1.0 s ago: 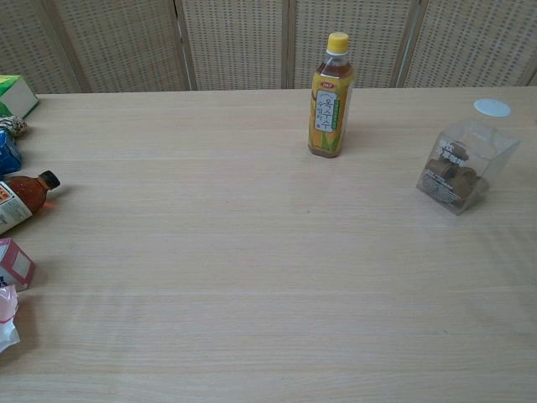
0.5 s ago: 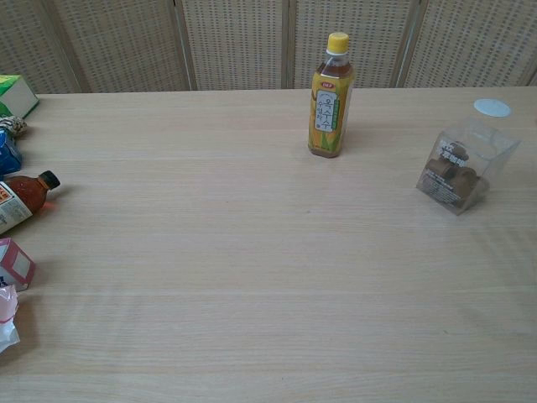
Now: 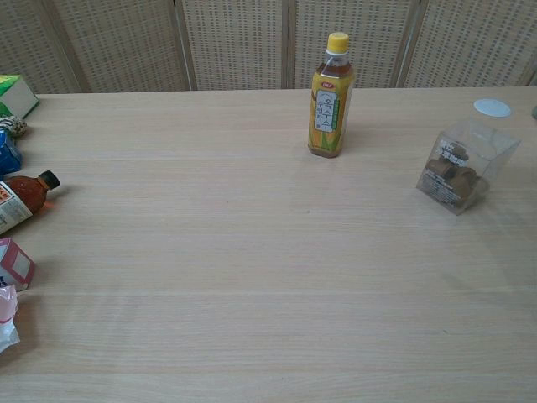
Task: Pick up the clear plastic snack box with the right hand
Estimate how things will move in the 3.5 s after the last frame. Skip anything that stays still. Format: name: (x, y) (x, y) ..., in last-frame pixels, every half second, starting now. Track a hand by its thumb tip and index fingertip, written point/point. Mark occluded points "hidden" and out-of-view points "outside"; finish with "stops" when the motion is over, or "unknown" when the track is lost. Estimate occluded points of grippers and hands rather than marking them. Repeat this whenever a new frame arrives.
clear plastic snack box: (467, 165) (467, 165) (467, 165) (467, 161) (465, 157) (452, 102) (422, 13) (411, 3)
right robot hand: (533, 113)/(535, 84) (486, 135)/(494, 99) (463, 146)/(475, 111) (454, 164)/(469, 111) (461, 177)/(473, 107) (451, 123)/(463, 58) (436, 24)/(449, 0) outside

